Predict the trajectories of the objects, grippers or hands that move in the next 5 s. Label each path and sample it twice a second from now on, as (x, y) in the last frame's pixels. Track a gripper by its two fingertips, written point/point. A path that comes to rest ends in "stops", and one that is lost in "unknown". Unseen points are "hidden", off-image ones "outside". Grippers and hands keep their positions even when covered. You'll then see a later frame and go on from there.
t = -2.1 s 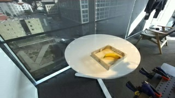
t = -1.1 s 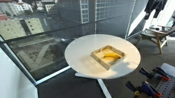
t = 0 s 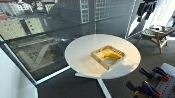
gripper: (146, 20)/(139, 22) (138, 21)/(132, 23) (132, 21)/(127, 24) (126, 24)/(123, 26) (120, 24)/(119, 27) (117, 25)/(116, 27) (115, 27)/(114, 30) (116, 32)/(114, 34) (115, 35)/(113, 38) (113, 37)/(111, 40) (113, 37)/(111, 40)

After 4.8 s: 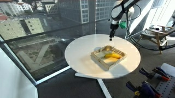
gripper: (113, 37)/(111, 40) (113, 37)/(111, 40) (111, 38)/(109, 41) (109, 39)/(107, 42) (110, 41)/(109, 44) (110, 42)/(110, 45) (110, 44)/(111, 48) (111, 46)/(112, 50) (111, 48)/(112, 52) (110, 50)/(112, 55) (109, 51)/(111, 55)

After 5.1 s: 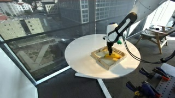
gripper: (109, 50)/(110, 55) (107, 50)/(108, 54) (107, 50)/(108, 54) (107, 49)/(108, 53) (108, 47)/(108, 51) (110, 47)/(111, 51) (112, 47)/(113, 51) stops

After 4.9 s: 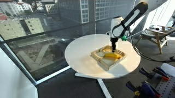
gripper: (113, 47)/(113, 52) (113, 47)/(113, 52) (110, 47)/(110, 52) (108, 48)/(109, 53) (108, 49)/(109, 54) (108, 50)/(109, 55) (108, 51)/(109, 56) (108, 51)/(109, 56) (109, 51)/(109, 56) (109, 53)/(109, 56) (109, 53)/(109, 55)

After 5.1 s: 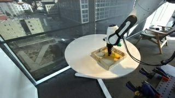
yellow banana: (112, 55) (111, 55) (110, 54) (110, 53) (109, 51) (108, 49) (108, 47) (109, 46) (108, 44) (109, 43) (111, 41)
gripper: (109, 53)/(109, 55) (108, 53)/(108, 55) (106, 52)/(107, 54) (106, 51)/(107, 53) (106, 49)/(106, 51) (105, 46)/(105, 48) (106, 45)/(105, 47) (107, 44)/(106, 45) (107, 42)/(105, 44) (108, 40)/(106, 42) (110, 39)/(108, 40)

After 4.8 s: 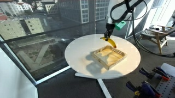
yellow banana: (110, 41) (112, 41) (114, 41) (116, 41) (117, 41) (117, 41) (117, 41) (117, 41) (118, 39) (119, 37) (120, 36)
gripper: (109, 39)/(107, 41) (111, 39)/(109, 40) (114, 40)/(112, 41) (116, 40)/(114, 41) (117, 40)/(115, 41) (117, 40)/(115, 41) (117, 40)/(115, 41) (117, 40)/(115, 41) (118, 38)/(116, 39) (119, 36)/(117, 37) (120, 36)/(117, 37)

